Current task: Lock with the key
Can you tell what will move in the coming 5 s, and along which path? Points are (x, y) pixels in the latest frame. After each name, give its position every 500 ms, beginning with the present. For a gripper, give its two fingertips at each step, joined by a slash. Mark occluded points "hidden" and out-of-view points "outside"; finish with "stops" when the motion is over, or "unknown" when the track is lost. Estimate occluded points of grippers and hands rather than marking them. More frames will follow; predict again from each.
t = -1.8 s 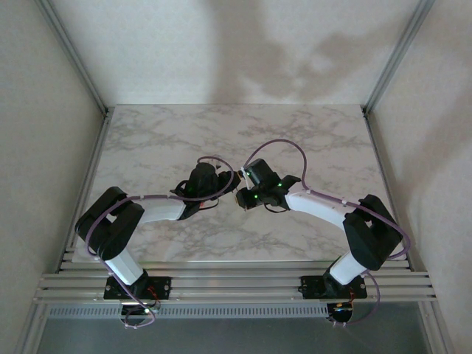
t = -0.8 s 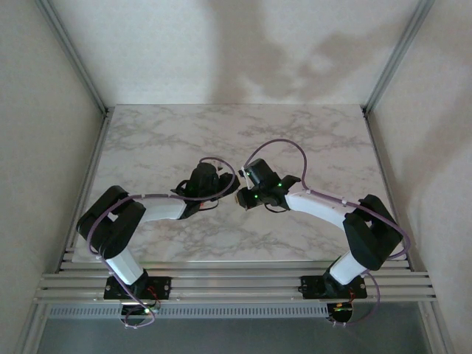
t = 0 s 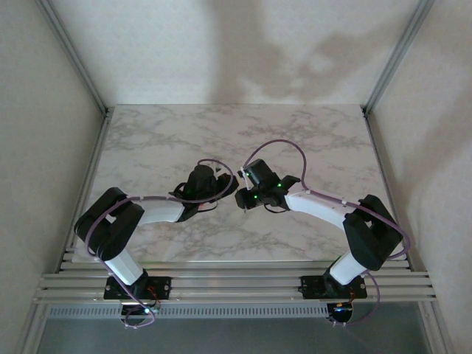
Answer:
black padlock: hidden hidden hidden hidden (234, 193) (230, 195) (225, 197) (222, 200) stops
silver keys on ring: (244, 208) (243, 208) (240, 209) (240, 208) (239, 207) (234, 208) (230, 210) (227, 213) stops
robot's left gripper: (237, 181)/(238, 181) (236, 180)/(237, 180) (235, 180)/(236, 179) (236, 177)/(236, 177) (235, 178)/(236, 177) (230, 178)/(231, 177) (224, 180)/(225, 180) (222, 182)/(222, 182) stops
robot's right gripper: (239, 199)/(246, 197) (236, 199)/(247, 195) (236, 198)/(245, 195) (235, 198)/(241, 196) (235, 197)/(238, 196) (231, 199)/(232, 198) (226, 202)/(227, 201) (224, 205)/(224, 204) stops

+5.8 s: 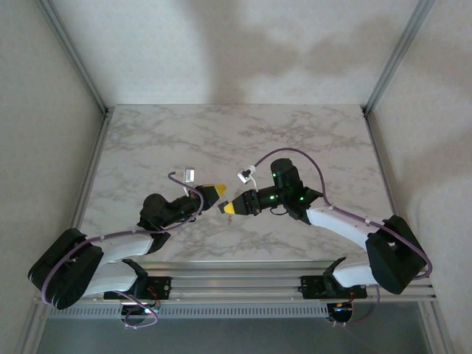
black padlock: (223, 205) (225, 206) (227, 207) (228, 208) (230, 209) (231, 210) (233, 210) (234, 210) (235, 210) (233, 205) (232, 196)
silver keys on ring: (229, 218) (232, 218) (233, 219) (235, 221) (237, 221) (239, 221) (240, 221) (241, 221) (242, 221) (241, 217) (240, 205)
robot's left gripper: (225, 187)/(225, 187) (227, 188)/(227, 188) (228, 191)/(228, 191) (232, 193)/(232, 193) (233, 194)/(233, 194) (234, 195)/(234, 195) (235, 196)/(235, 196) (237, 196)/(237, 196) (238, 197)/(238, 197) (234, 193)/(234, 193) (230, 189)/(231, 189)
robot's right gripper: (226, 209)/(226, 209) (227, 210)/(228, 210) (229, 212)/(229, 211) (231, 212)/(231, 212) (232, 212)/(232, 212) (234, 213)/(234, 213) (235, 213)/(235, 213) (237, 212)/(237, 212) (238, 212)/(238, 212) (236, 208)/(236, 208) (236, 192)/(240, 193)

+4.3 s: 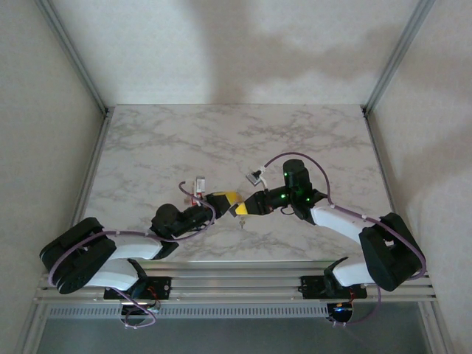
black padlock: (234, 209) (233, 199) (232, 190) (234, 181) (236, 179) (238, 179) (239, 180) stops
silver keys on ring: (242, 221) (240, 210) (239, 199) (241, 189) (244, 187) (246, 187) (248, 188) stops
robot's left gripper: (236, 195)/(236, 196) (233, 193)/(233, 193) (225, 178)/(226, 178) (233, 168)/(233, 168) (235, 169)/(235, 168) (236, 170)/(236, 169) (239, 170)/(239, 170) stops
robot's right gripper: (237, 210)/(237, 210) (236, 194)/(238, 195) (241, 186)/(250, 185) (251, 181)/(264, 185) (255, 180)/(261, 184) (254, 180)/(257, 184) (252, 181)/(255, 184) (250, 184)/(252, 187) stops

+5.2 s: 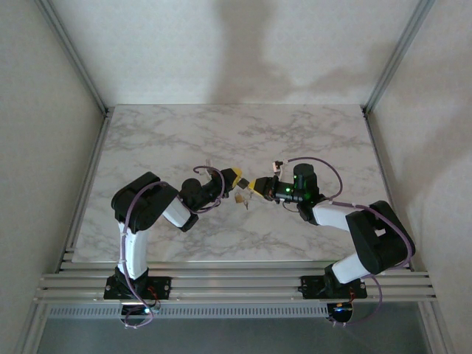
robot's left gripper: (241, 173)/(241, 172) (241, 173)/(241, 172) (240, 173)/(240, 172) (240, 173)/(240, 172) (240, 172)/(240, 172) (240, 172)/(240, 172) (240, 172)/(240, 172) (240, 172)/(239, 172) (230, 167)/(230, 166) (234, 171)/(234, 170) (237, 175)/(237, 174)

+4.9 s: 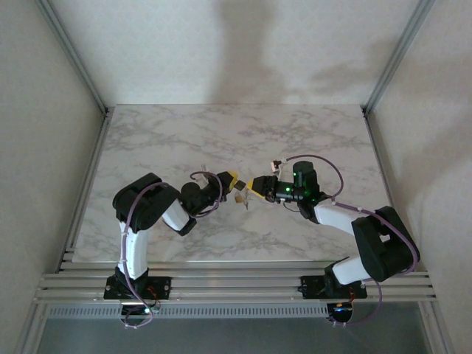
black padlock: (238, 184) (240, 184) (240, 185) (240, 185) (240, 182) (235, 176) (231, 169) (236, 170) (250, 176) (263, 181) (263, 186)
silver keys on ring: (246, 192) (247, 192) (250, 193) (249, 193) (249, 190) (250, 188) (251, 185) (262, 182) (277, 183) (288, 184) (287, 184)
robot's left gripper: (237, 175)/(237, 175) (238, 175)/(238, 174) (239, 176)/(239, 175) (239, 175)/(239, 175) (238, 172)/(238, 171) (237, 167)/(237, 167) (228, 160)/(228, 159) (232, 155)/(232, 154) (252, 160)/(252, 159) (264, 172)/(265, 172) (265, 177)/(266, 177)
robot's right gripper: (247, 186)/(251, 189) (248, 186)/(251, 189) (247, 187)/(249, 189) (247, 189)/(247, 189) (247, 186)/(247, 186) (248, 183)/(248, 184) (249, 183)/(249, 183) (272, 174)/(273, 174) (288, 175)/(289, 175) stops

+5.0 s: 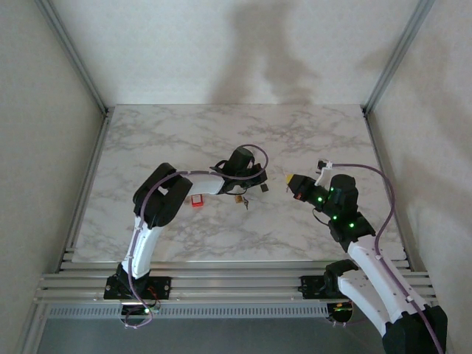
silver keys on ring: (287, 184) (285, 184) (285, 184) (285, 183) (284, 183) (284, 182) (285, 184) (285, 185) (286, 187) (282, 188) (279, 190)
robot's left gripper: (265, 177)/(266, 177) (264, 176)/(265, 176) (264, 176)/(264, 175) (262, 176)/(265, 175) (261, 176)/(265, 175) (254, 171)/(264, 169) (230, 141)/(255, 138) (187, 165)/(212, 161) (163, 179)/(188, 173) (160, 179)/(185, 172) (158, 179)/(183, 172)
robot's right gripper: (288, 177)/(288, 177) (287, 177)/(287, 177) (286, 177)/(286, 177) (286, 177)/(286, 177) (285, 177)/(285, 177) (285, 177)/(285, 177) (285, 178)/(285, 178) (287, 179)/(288, 179) (287, 180)/(287, 180) (284, 181)/(285, 181) (274, 180)/(274, 180)

